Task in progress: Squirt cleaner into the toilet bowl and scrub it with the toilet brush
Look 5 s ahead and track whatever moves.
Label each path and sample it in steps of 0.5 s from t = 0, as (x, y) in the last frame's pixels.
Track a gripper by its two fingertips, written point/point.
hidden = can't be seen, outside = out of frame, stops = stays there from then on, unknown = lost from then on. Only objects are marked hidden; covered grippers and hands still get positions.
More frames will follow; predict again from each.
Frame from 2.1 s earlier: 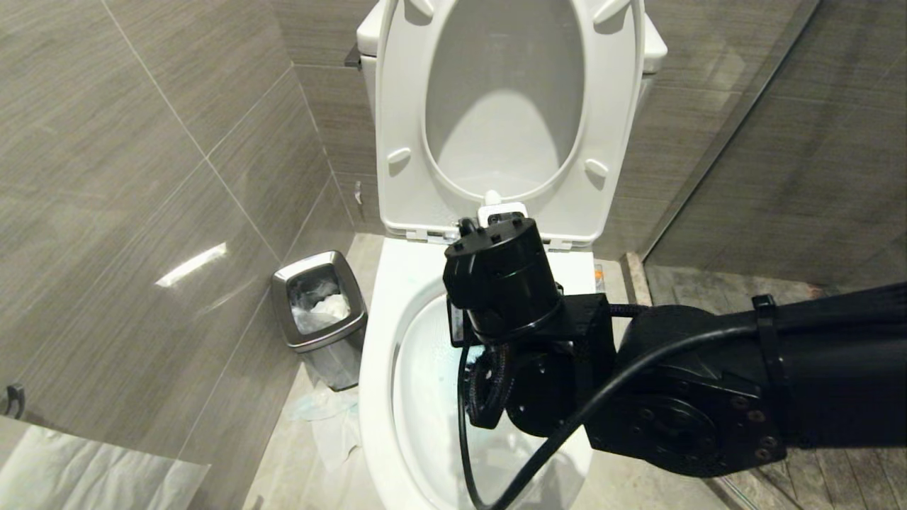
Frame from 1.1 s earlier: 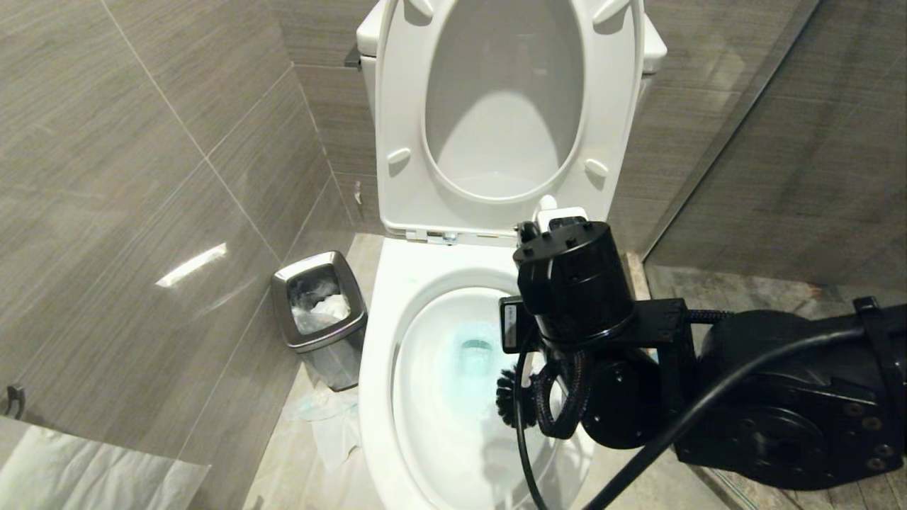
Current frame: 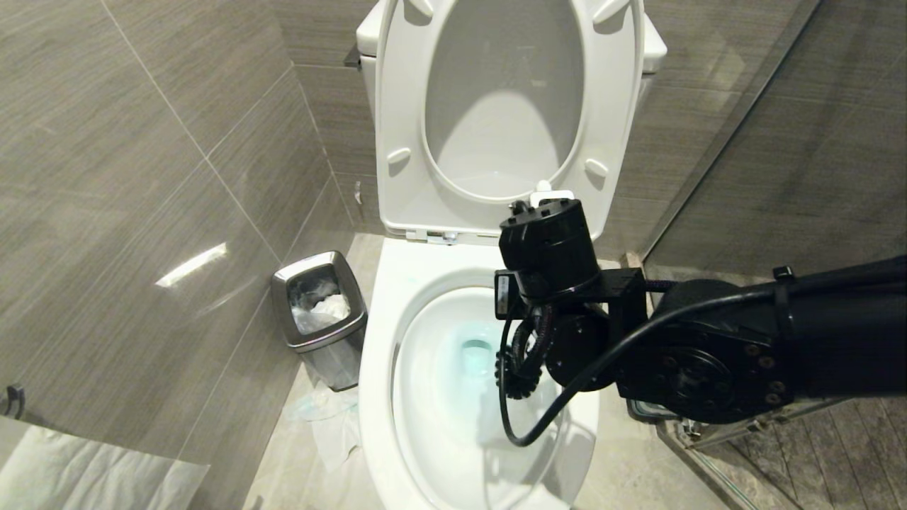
toilet brush with black bristles: (524, 341) (515, 323) (517, 306) (495, 299) (473, 309) (451, 323) (439, 346) (436, 370) (444, 392) (474, 412) (503, 410)
robot's right gripper: (531, 270)/(540, 270) (524, 255)/(532, 255) (523, 238)/(531, 239) (500, 232)/(507, 232) (467, 248)/(474, 248) (445, 260)/(453, 259) (424, 271)/(432, 270) (419, 295)/(428, 294) (434, 323)/(443, 321) (468, 339)/(478, 338) (501, 337)/(511, 336)

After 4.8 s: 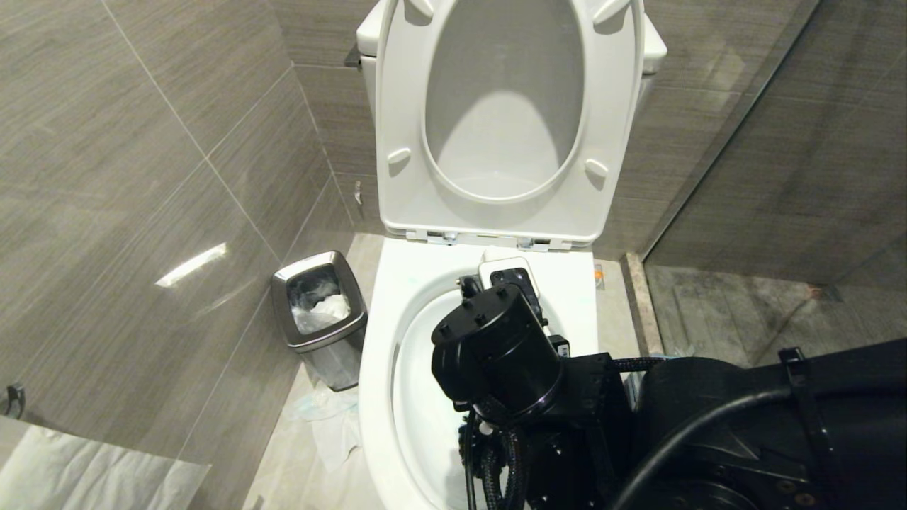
toilet brush with black bristles: (492, 415) (520, 402) (524, 378) (526, 354) (520, 329) (497, 307) (477, 299) (457, 315) (457, 334) (468, 341) (473, 342)
robot's right gripper: (487, 339)/(497, 338) (525, 328)/(535, 328) (548, 304)/(558, 304) (544, 279)/(553, 279) (527, 265)/(535, 265) (504, 242)/(512, 242) (477, 229)/(485, 229) (448, 247)/(456, 247) (450, 262)/(458, 262) (469, 273)/(477, 273) (476, 275)/(483, 274)

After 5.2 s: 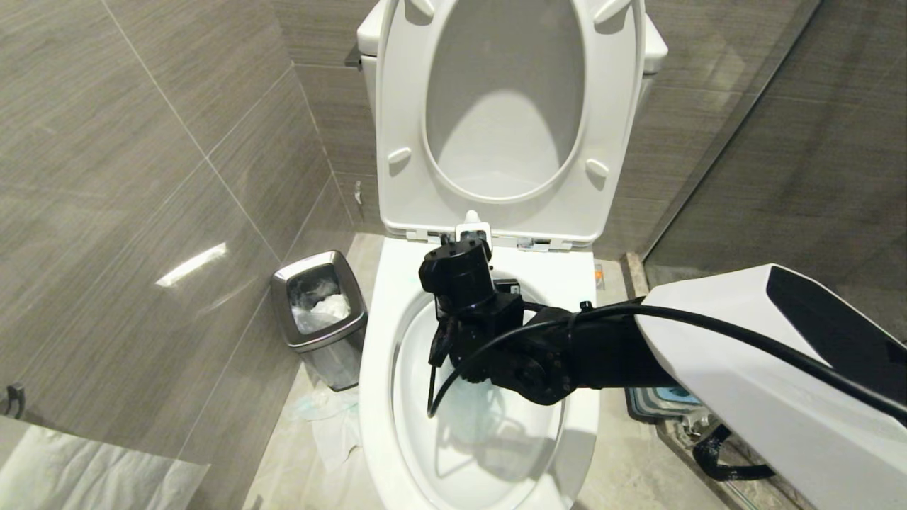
toilet brush with black bristles: (473, 343) (469, 350) (469, 347) (471, 345) (479, 329) (490, 304) (496, 285) (495, 282) (485, 311) (479, 339) (474, 347)
robot's right gripper: (474, 278)/(481, 278) (472, 288)/(479, 288) (474, 285)/(481, 285) (475, 287)/(482, 287) (483, 262)/(490, 262) (497, 235)/(504, 236) (509, 208)/(518, 208) (503, 210)/(512, 211) (488, 250)/(495, 250) (480, 279)/(487, 279) (478, 286)/(485, 286)

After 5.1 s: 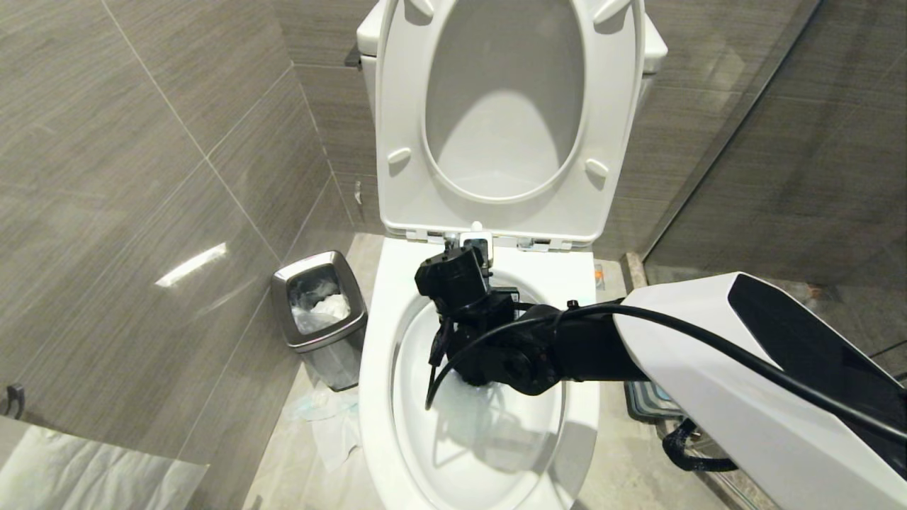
toilet brush with black bristles: (473, 347) (481, 326) (486, 329) (490, 334) (468, 337) (465, 321) (478, 313) (493, 308) (516, 329) (526, 345) (519, 360)
robot's right gripper: (478, 285)/(485, 286) (486, 257)/(494, 257) (498, 243)/(508, 243) (495, 249)/(505, 249) (468, 258)/(477, 259) (465, 253)/(473, 253) (470, 252)/(477, 252) (496, 242)/(503, 242) (525, 265)/(533, 265) (530, 269)/(539, 268) (525, 286)/(534, 285)

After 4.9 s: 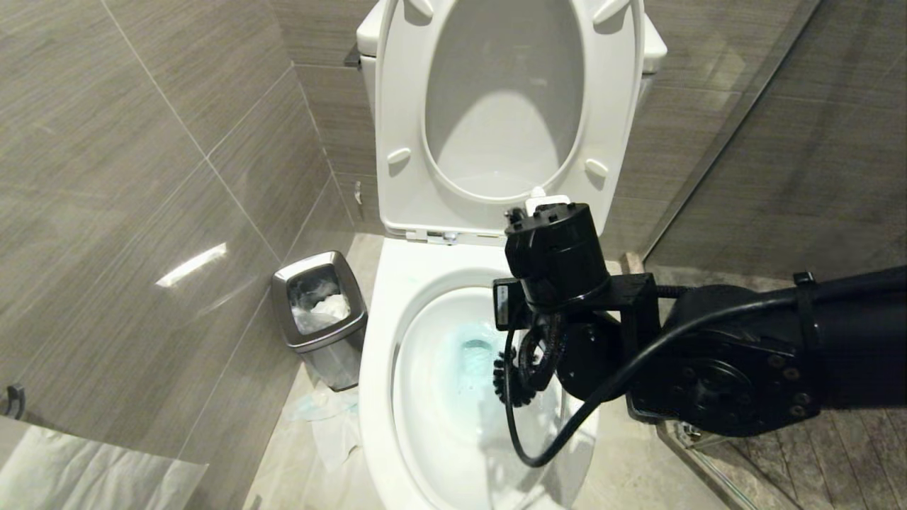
toilet brush with black bristles: (523, 351) (507, 382) (486, 389) (464, 394) (445, 396) (434, 390) (442, 340) (455, 317) (474, 301) (490, 297) (509, 306)
robot's right gripper: (527, 277)/(536, 277) (511, 307)/(521, 306) (492, 318)/(502, 316) (464, 322)/(474, 320) (428, 315)/(438, 313) (421, 313)/(430, 312) (437, 273)/(445, 272) (450, 251)/(458, 250) (473, 235)/(480, 235) (488, 228)/(496, 228) (507, 239)/(515, 239)

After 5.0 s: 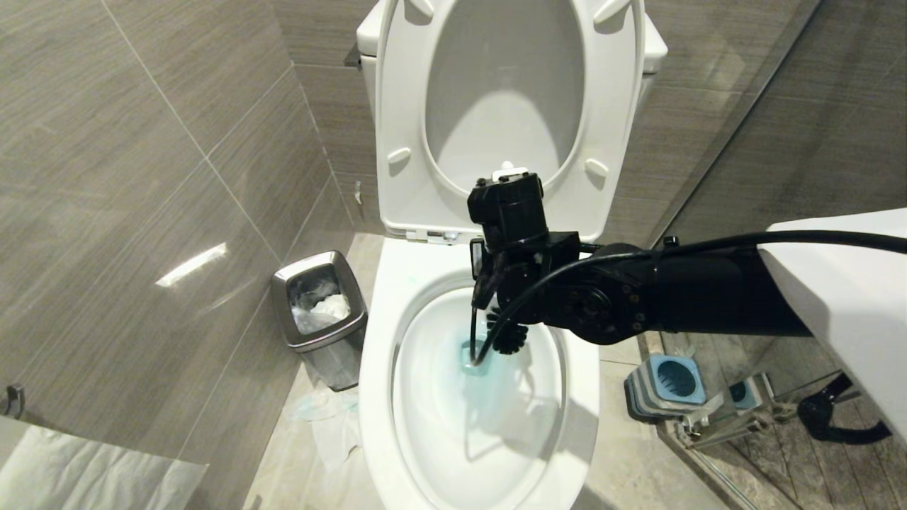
toilet brush with black bristles: (509, 306) (522, 325) (510, 350) (495, 374) (483, 377) (460, 364) (443, 352) (444, 330) (451, 317) (462, 307) (476, 302)
robot's right gripper: (507, 239)/(515, 239) (524, 253)/(533, 253) (508, 280)/(517, 279) (492, 301)/(501, 299) (479, 303)/(489, 302) (457, 290)/(467, 289) (436, 281)/(445, 280) (442, 259)/(450, 259) (442, 254)/(450, 253) (462, 244)/(469, 244) (476, 237)/(484, 237)

